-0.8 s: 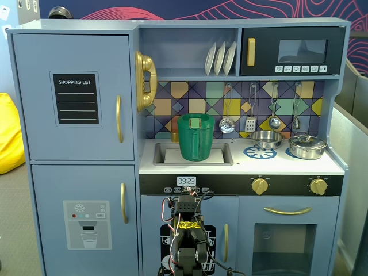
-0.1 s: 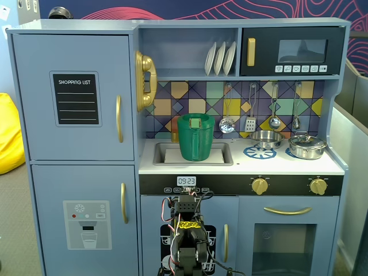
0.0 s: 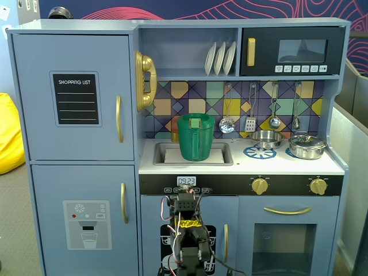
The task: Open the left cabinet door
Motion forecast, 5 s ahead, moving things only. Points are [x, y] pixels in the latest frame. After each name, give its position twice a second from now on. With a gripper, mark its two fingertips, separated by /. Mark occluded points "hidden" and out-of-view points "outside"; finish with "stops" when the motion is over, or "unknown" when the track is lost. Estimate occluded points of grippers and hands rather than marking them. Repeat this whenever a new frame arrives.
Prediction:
blue cabinet door with shopping list: [75, 97] [75, 97] [75, 97] [75, 97] [75, 97] [75, 97] [74, 99] [71, 102] [68, 104] [66, 105] [64, 106]
gripper: [191, 246]/[191, 246] [167, 189]/[167, 189] [143, 140]/[142, 141] [124, 115]/[118, 118] [124, 115]/[115, 117] [121, 119]/[113, 122] [111, 126]/[104, 129] [95, 137]/[89, 142] [116, 129]/[111, 134] [135, 125]/[130, 129] [125, 130]/[121, 133]

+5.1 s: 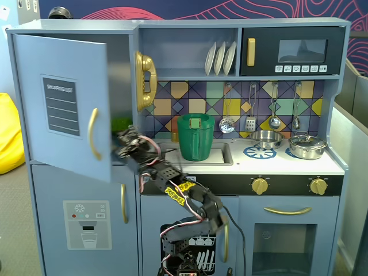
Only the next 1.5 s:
blue cabinet door with shopping list: [64, 106] [57, 109] [53, 111] [53, 111]
gripper: [117, 131]/[113, 135] [92, 134]/[88, 139] [167, 159]/[162, 161] [192, 223]/[189, 223]

